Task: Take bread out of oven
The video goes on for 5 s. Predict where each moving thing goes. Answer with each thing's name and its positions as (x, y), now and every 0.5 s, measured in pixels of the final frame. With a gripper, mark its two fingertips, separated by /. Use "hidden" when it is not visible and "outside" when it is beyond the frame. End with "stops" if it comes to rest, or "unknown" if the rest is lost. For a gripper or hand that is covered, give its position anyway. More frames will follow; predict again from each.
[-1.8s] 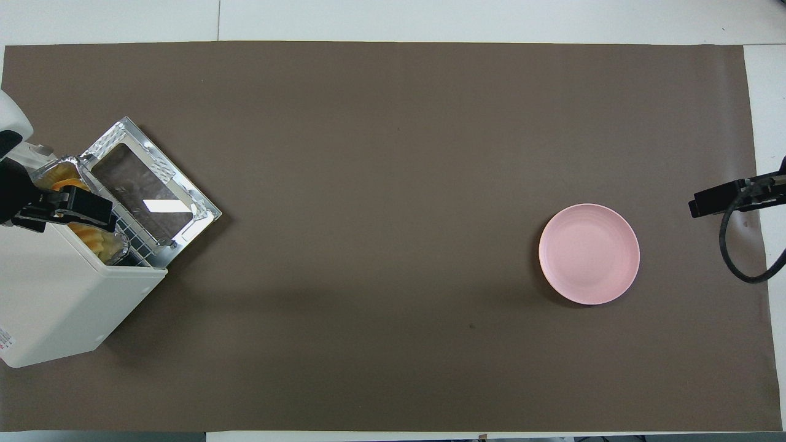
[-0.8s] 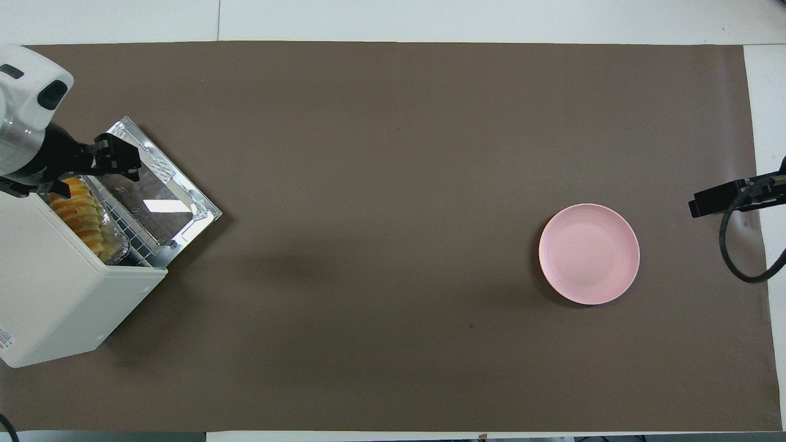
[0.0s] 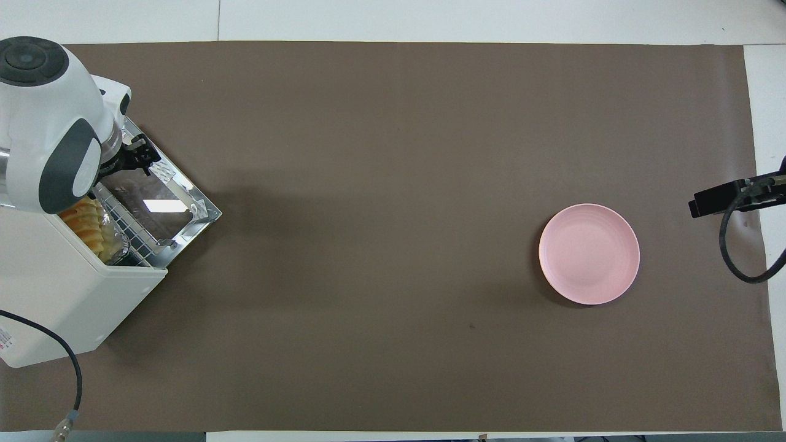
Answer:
aluminium foil tray: (81, 211) (81, 211) (89, 210) (91, 204) (144, 181) (246, 186) (337, 208) (341, 214) stops
golden ridged bread loaf: (80, 215) (80, 215) (87, 215) (90, 209) (143, 181) (247, 184) (339, 204) hidden (344, 210) stops
robot's left gripper: (141, 170)/(90, 192) (149, 188)/(99, 209) (141, 200)/(116, 211) (129, 212)/(128, 212) (152, 174)/(151, 175) (306, 186)/(305, 187) (373, 227)/(371, 227) (347, 193)/(309, 200) (154, 192)/(93, 207) (91, 240)/(22, 249) (98, 238)/(32, 244)
robot's right gripper: (763, 198)/(697, 209) (763, 198)/(697, 209) (763, 198)/(697, 209) (763, 198)/(697, 209) (763, 198)/(697, 209) (764, 198)/(697, 209) (765, 200)/(698, 210) (763, 200)/(696, 210) (687, 188)/(621, 199) (509, 185)/(454, 184) (416, 189)/(370, 184)

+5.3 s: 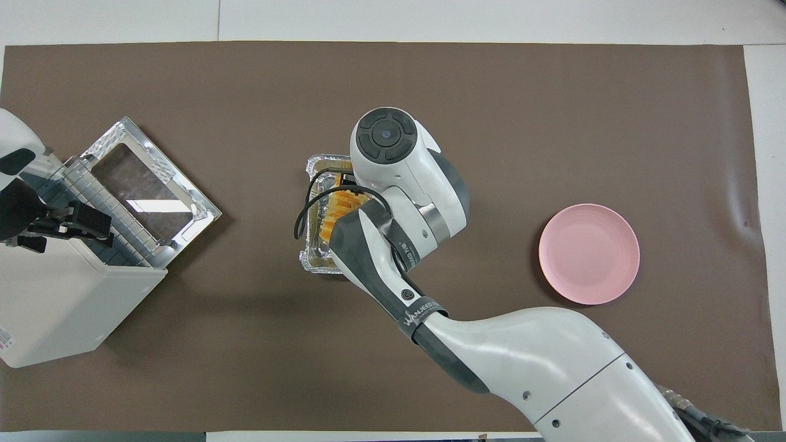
aluminium foil tray: (341, 214) (341, 214) (346, 213) (363, 198) (426, 156) (499, 139) (542, 136) (551, 136) stops
golden ridged bread loaf: (344, 210) (344, 210) (348, 210) (365, 195) (426, 154) (496, 137) (537, 135) (545, 135) stops
robot's right gripper: (405, 196)/(361, 190) (407, 204)/(368, 201) (388, 203)/(383, 202) (392, 192)/(391, 192) (464, 141)/(463, 141) (551, 121)/(550, 121) (566, 125)/(565, 124) (578, 122)/(577, 122) (582, 120)/(578, 120) (604, 109)/(567, 113) (581, 114)/(536, 121)

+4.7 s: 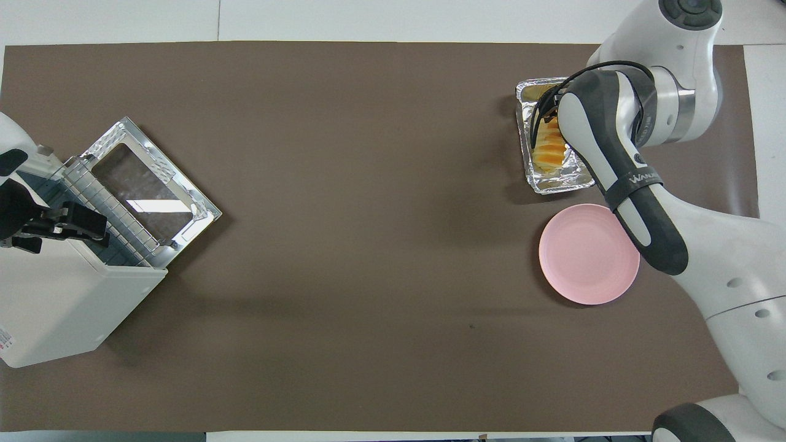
golden ridged bread loaf: (550, 134) (550, 134) (550, 134) (551, 134) (560, 133) (579, 140) (597, 194) (592, 239) (586, 253) (576, 253) (571, 253)
robot's right gripper: (593, 110)/(549, 117) (576, 121)/(533, 128) (572, 124)/(534, 130) (555, 128)/(548, 129) (561, 128)/(557, 129) (578, 134)/(574, 134) (607, 185)/(602, 186) (595, 240)/(591, 241) (589, 251)/(585, 251) (605, 249)/(572, 252) (633, 228)/(583, 233)

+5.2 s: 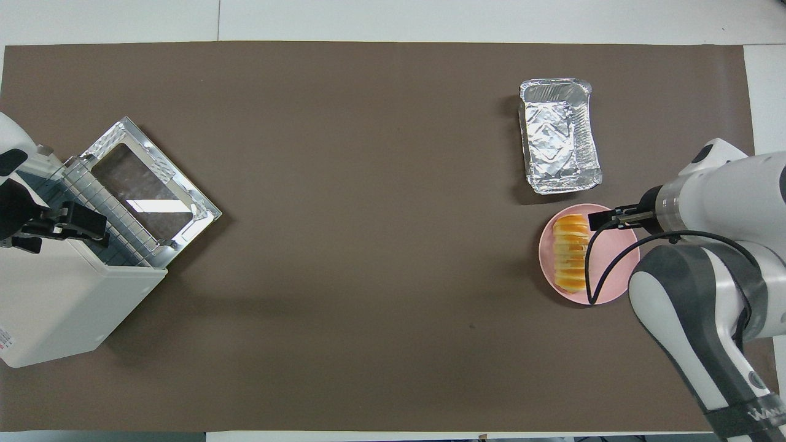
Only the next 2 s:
robot's right gripper: (649, 213)/(596, 221) (703, 195)/(643, 207) (759, 217)/(689, 228) outside/(720, 220) unknown

